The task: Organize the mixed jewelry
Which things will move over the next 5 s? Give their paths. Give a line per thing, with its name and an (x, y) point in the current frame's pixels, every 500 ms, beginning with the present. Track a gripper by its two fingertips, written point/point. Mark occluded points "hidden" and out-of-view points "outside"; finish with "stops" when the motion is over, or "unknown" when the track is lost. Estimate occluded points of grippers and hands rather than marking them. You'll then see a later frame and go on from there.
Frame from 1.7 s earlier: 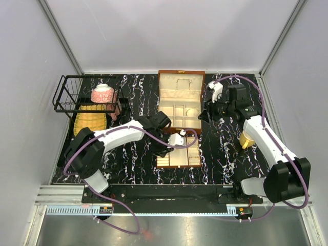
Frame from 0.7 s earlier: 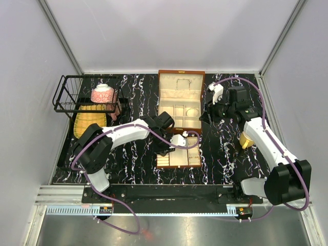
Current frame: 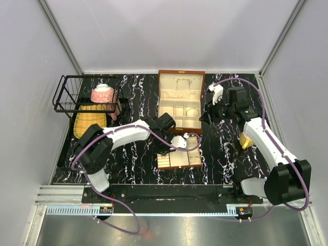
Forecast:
small gold ring: (163, 155) (163, 154) (163, 153) (163, 148) hidden hidden hidden hidden hidden hidden hidden
robot's left gripper: (165, 154)/(165, 155) (165, 154)/(165, 154) (165, 153)/(165, 153) (165, 149)/(165, 149) (163, 133)/(163, 133) (166, 118)/(166, 118) (166, 115)/(166, 115) stops
robot's right gripper: (200, 119)/(204, 115) (200, 119)/(204, 116) (200, 119)/(204, 116) (200, 119)/(205, 115) (194, 123)/(198, 120) (181, 125)/(184, 121) (172, 121)/(176, 118) (169, 118)/(172, 115) (168, 118)/(170, 116) (166, 117)/(168, 116) (167, 117)/(167, 117)

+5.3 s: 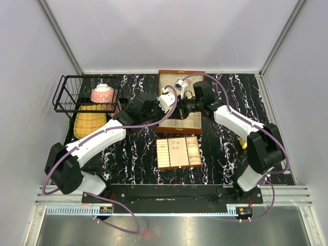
small gold ring: hidden hidden (170, 123) (169, 123) (169, 124) (169, 124) (169, 124) (169, 124) (165, 120) (162, 131) (162, 142)
robot's left gripper: (166, 115)/(166, 115) (160, 112)/(162, 117) (164, 121)/(165, 128) (166, 118)/(167, 124) (168, 119)/(168, 123) (168, 121)/(169, 123) (169, 122)/(169, 122) (169, 123)/(169, 123) (165, 118)/(165, 118) (159, 130)/(159, 130) (163, 142)/(163, 142)
robot's right gripper: (167, 117)/(167, 117) (172, 119)/(172, 119) (171, 123)/(171, 123) (170, 123)/(170, 123) (169, 124)/(169, 124) (169, 124)/(169, 124) (169, 124)/(169, 124) (169, 124)/(169, 124) (170, 123)/(172, 121) (178, 115)/(180, 113) (194, 108)/(195, 106)

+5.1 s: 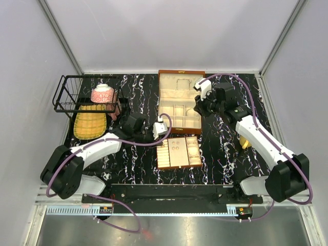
small gold ring: (162, 145) (163, 149) (163, 151) (163, 151) (163, 151) (164, 151) (165, 150) (168, 151) (170, 152) stops
jewelry tray with cream compartments: (178, 152) (178, 152) (178, 152) (178, 152) (178, 152) (179, 152) (180, 151) (184, 151) stops
robot's left gripper: (163, 144)/(163, 144) (165, 147)/(165, 147) (165, 150)/(165, 150) (164, 151)/(164, 151) (164, 151)/(164, 151) (164, 151)/(164, 151) (166, 149)/(166, 149) (170, 149)/(170, 149) (172, 150)/(172, 150) (170, 151)/(170, 151) (169, 150)/(170, 153)

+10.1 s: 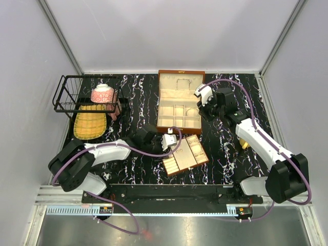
small gold ring: (169, 157) (168, 157) (168, 157) (168, 157) (168, 157) (168, 152) (168, 150) (163, 142) (165, 121) (163, 110) (164, 107)
jewelry tray with cream compartments: (184, 155) (183, 155) (183, 155) (183, 155) (183, 155) (183, 153) (184, 152) (179, 144) (181, 123) (179, 113) (180, 109)
robot's left gripper: (168, 153)/(169, 157) (164, 142)/(166, 147) (154, 114)/(157, 118) (149, 112)/(153, 116) (148, 112)/(152, 115) (147, 112)/(151, 115) (145, 110)/(149, 113) (145, 106)/(149, 109) (144, 103)/(148, 106) (145, 101)/(149, 104) (148, 97)/(152, 100)
robot's right gripper: (200, 112)/(201, 111) (202, 129)/(206, 123) (202, 158)/(203, 151) (203, 165)/(203, 159) (201, 166)/(201, 161) (199, 165)/(199, 163) (198, 167)/(198, 167) (193, 160)/(193, 160) (193, 140)/(193, 140) (191, 127)/(191, 127) (192, 124)/(192, 124)

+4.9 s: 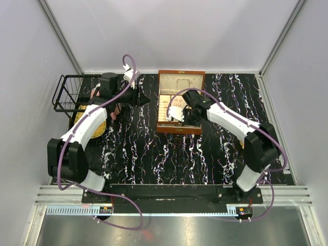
robot's left gripper: (147, 97)/(151, 100) (151, 97)/(155, 100) (151, 97)/(155, 100) (153, 98)/(157, 101) stops

